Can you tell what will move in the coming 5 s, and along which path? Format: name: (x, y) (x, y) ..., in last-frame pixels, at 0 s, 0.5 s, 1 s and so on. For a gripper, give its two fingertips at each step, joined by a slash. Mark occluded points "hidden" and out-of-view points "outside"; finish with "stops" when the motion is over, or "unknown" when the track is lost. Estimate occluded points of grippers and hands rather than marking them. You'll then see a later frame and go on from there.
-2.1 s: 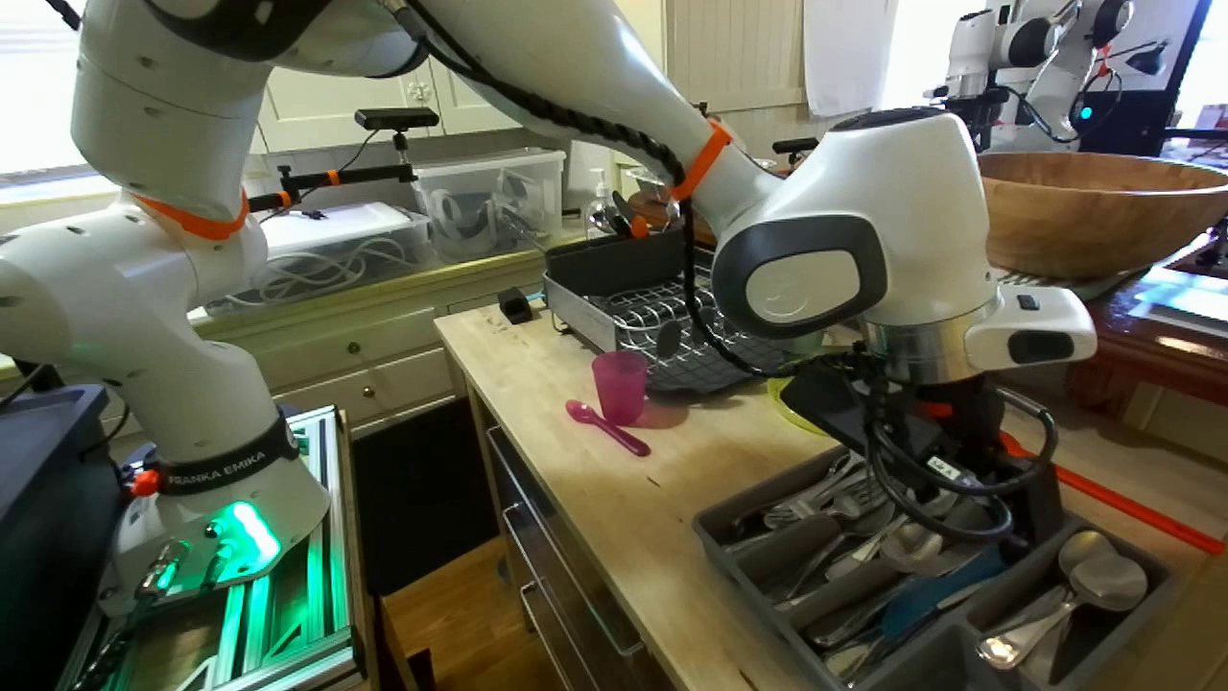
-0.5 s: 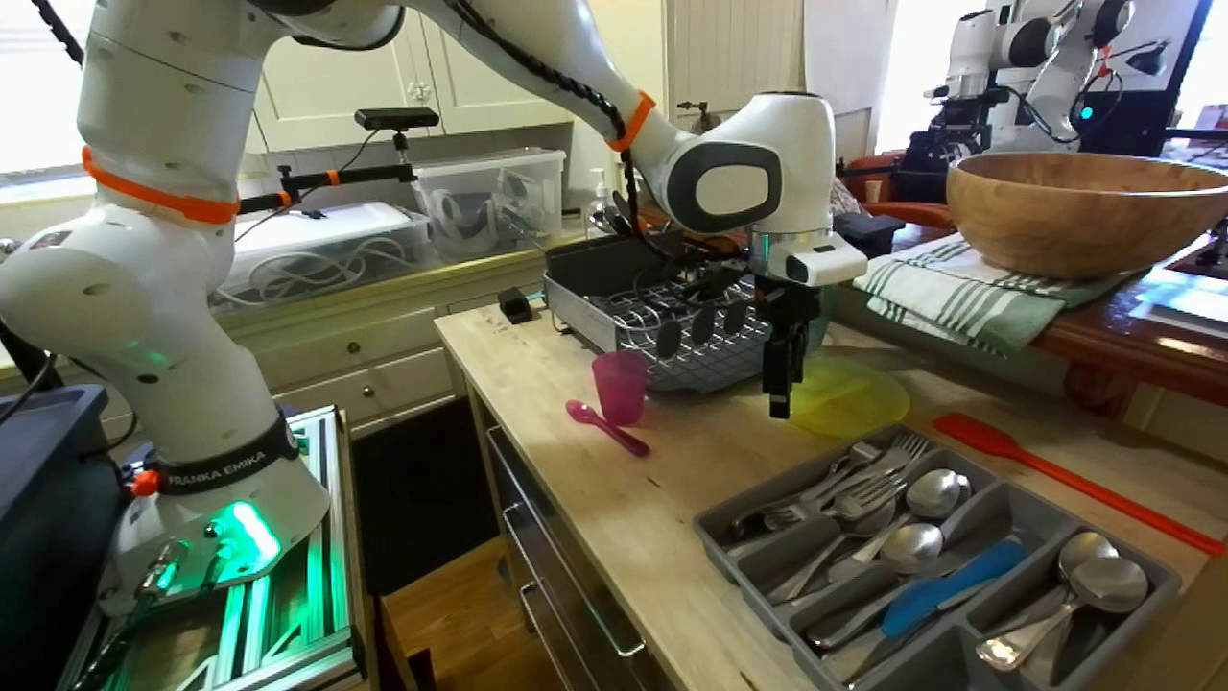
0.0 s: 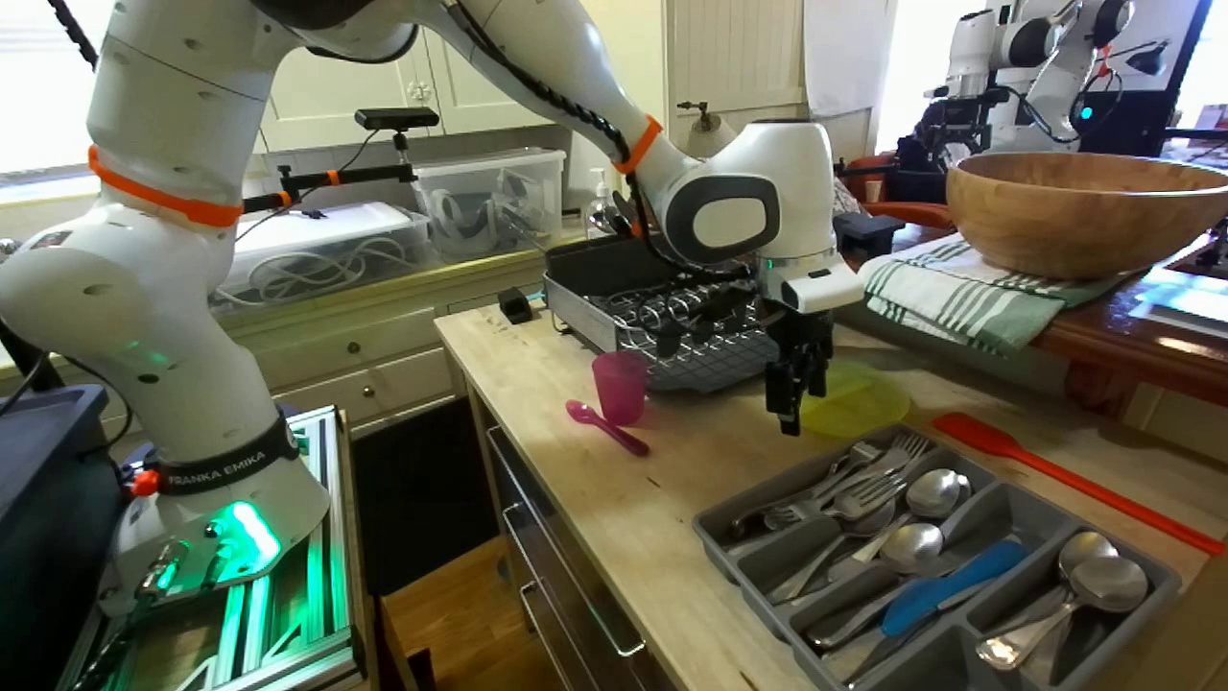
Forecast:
yellow plastic plate: (838, 397) (838, 398) (835, 401) (810, 411) (785, 422) (765, 430) stops
yellow plastic spoon: (831, 399) (831, 400) (829, 403) (804, 413) (780, 422) (759, 430) stops
gripper: (793, 433)/(816, 398) (793, 452)/(816, 424) (807, 441)/(811, 435) (800, 436)/(801, 434) (769, 456)/(770, 454) (732, 481)/(738, 471) (724, 486)/(744, 450) (743, 435)/(751, 388) (765, 433)/(748, 388) (774, 446)/(742, 405) (762, 442)/(745, 424)

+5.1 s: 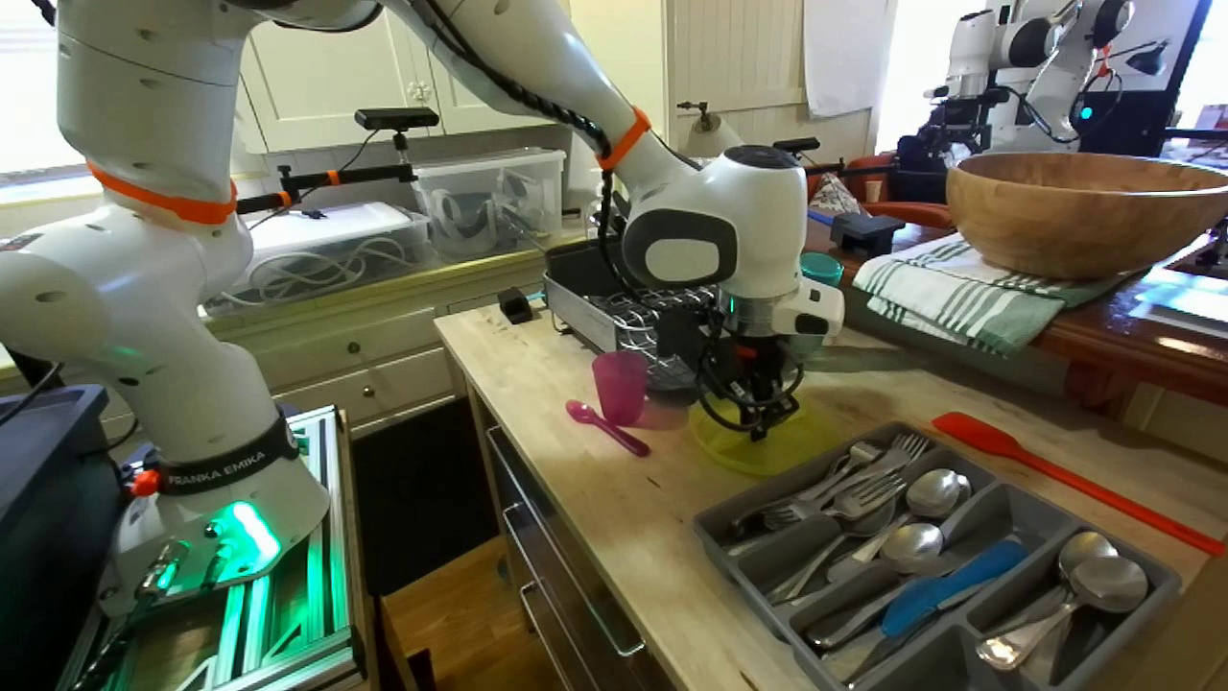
yellow plastic spoon: (752, 430) (752, 420) (744, 415) (718, 424) (691, 432) (669, 440) (666, 442) (663, 444) (652, 457) (647, 469) (653, 492)
gripper: (758, 439)/(747, 428) (760, 431)/(757, 428) (753, 426)/(749, 423) (741, 426)/(738, 423) (701, 433)/(699, 430) (674, 447)/(673, 444) (671, 454)/(671, 450) (671, 450)/(671, 447) (661, 462)/(662, 459) (655, 477)/(657, 473) (661, 486)/(663, 482)

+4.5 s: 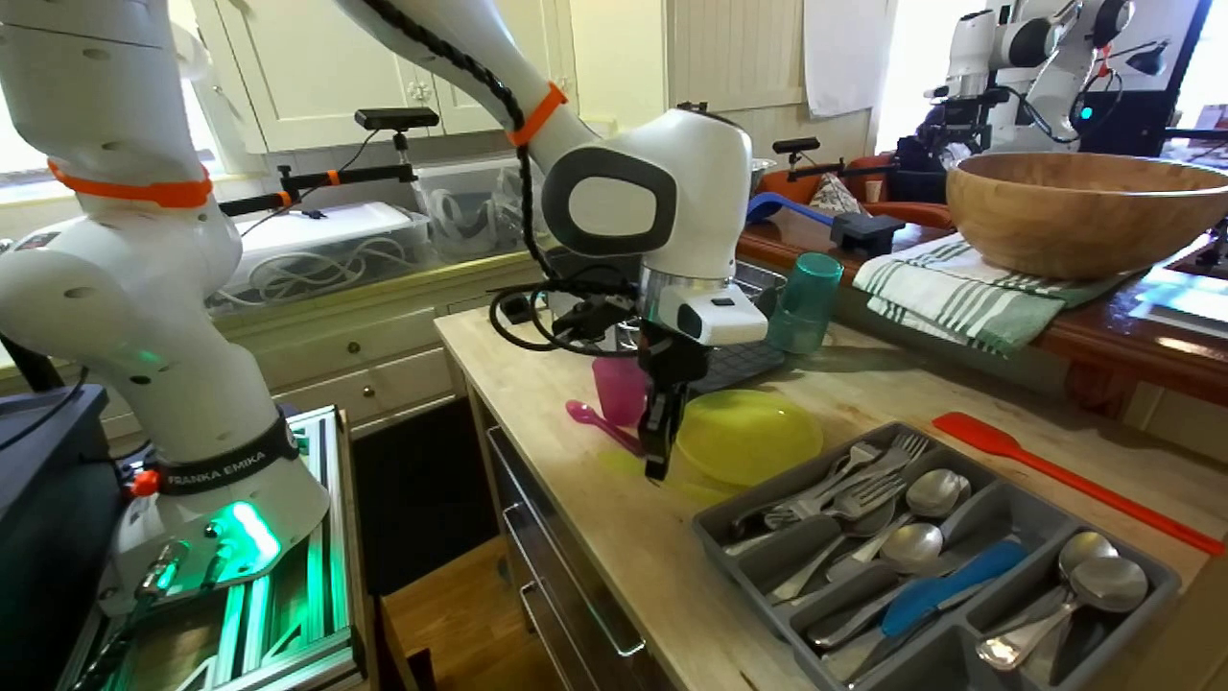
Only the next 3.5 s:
yellow plastic spoon: (647, 470) (654, 494) (645, 503) stops
gripper: (655, 477)/(657, 474) (662, 487)/(664, 482) (669, 492)/(683, 464) (685, 475)/(702, 432) (705, 447)/(713, 400) (713, 434)/(699, 385) (705, 421)/(676, 373) (702, 417)/(669, 370)

